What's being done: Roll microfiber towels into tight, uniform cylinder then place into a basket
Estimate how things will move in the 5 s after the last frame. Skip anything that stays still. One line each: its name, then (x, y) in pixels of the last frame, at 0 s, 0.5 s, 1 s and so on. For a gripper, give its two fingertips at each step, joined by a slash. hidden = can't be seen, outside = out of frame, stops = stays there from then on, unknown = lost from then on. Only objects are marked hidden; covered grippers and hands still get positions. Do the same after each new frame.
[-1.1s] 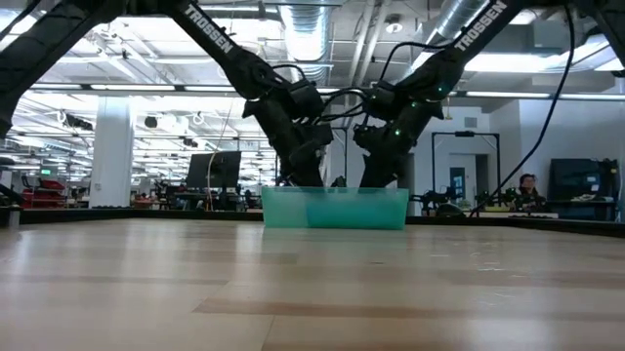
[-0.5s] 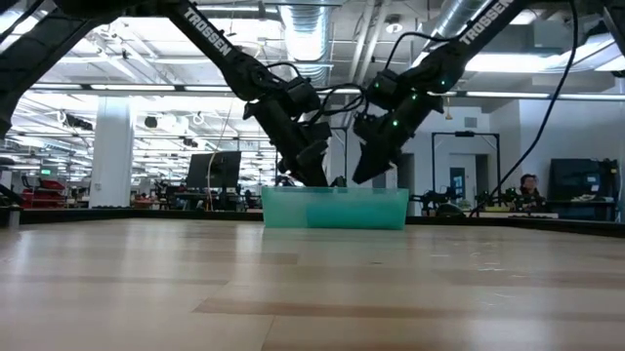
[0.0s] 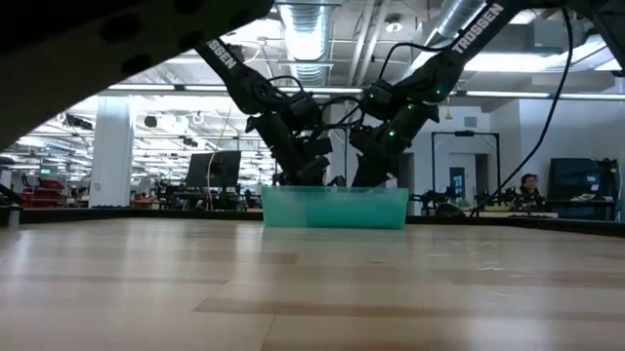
robot's left gripper: (320, 207)/(325, 208) (320, 204)/(327, 204) (317, 205)/(324, 204) (319, 184)/(326, 182) (325, 166)/(331, 163) (313, 120)/(317, 111) (240, 78)/(239, 67) (193, 64)/(186, 52) (166, 12)/outside (160, 52)/(146, 40) (165, 87)/(154, 76)
robot's right gripper: (351, 195)/(355, 197) (365, 215)/(370, 216) (366, 209)/(371, 210) (369, 188)/(374, 189) (396, 152)/(400, 154) (417, 87)/(417, 91) (436, 78)/(437, 82) (437, 87)/(437, 89) (449, 120)/(450, 124) (471, 109)/(471, 114) (470, 130)/(470, 135)

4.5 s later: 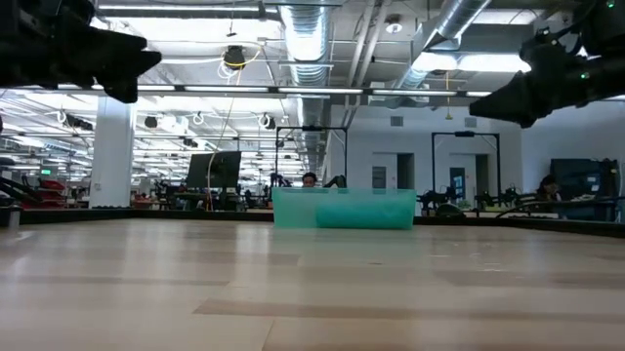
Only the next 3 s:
robot's left gripper: (160, 52)/(146, 40) (165, 87)/(154, 76) stops
robot's right gripper: (471, 109)/(471, 114) (470, 130)/(470, 135) (472, 143)/(473, 148) stops

